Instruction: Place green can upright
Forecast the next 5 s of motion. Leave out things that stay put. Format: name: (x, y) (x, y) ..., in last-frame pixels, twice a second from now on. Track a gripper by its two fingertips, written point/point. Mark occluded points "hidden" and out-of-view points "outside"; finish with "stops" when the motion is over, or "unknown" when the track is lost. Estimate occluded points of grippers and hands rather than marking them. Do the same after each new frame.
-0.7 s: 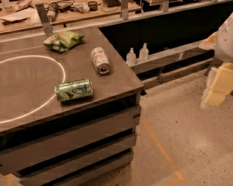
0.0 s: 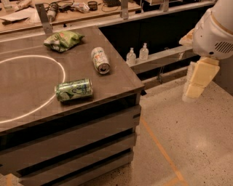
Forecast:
green soda can: (74, 90) (74, 90) (74, 90) (74, 90) (74, 90) (74, 90) (74, 90) (74, 91) (73, 91) (71, 89) (66, 79)
robot gripper: (187, 99)/(181, 42) (158, 97)/(154, 45) (129, 94)/(127, 48) (104, 94)/(104, 52) (89, 100)/(88, 59) (74, 106)/(72, 66) (68, 112)/(66, 72) (66, 109)/(63, 81) (63, 107)/(60, 86) (61, 104)/(59, 86) (55, 92)/(55, 74)

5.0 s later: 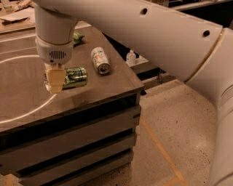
green soda can: (66, 79) (57, 67) (57, 64) (62, 66) (66, 69) (69, 73) (69, 73) (70, 73) (70, 74) (70, 78) (70, 79)
robot gripper: (55, 92)/(55, 74) (46, 76)/(47, 60) (46, 70)/(49, 54) (51, 69)/(54, 53) (56, 68)/(60, 52) (60, 72)/(64, 57) (60, 71)/(64, 56) (61, 72)/(66, 56) (62, 73)/(67, 58) (62, 76)/(67, 61) (62, 77)/(67, 62)

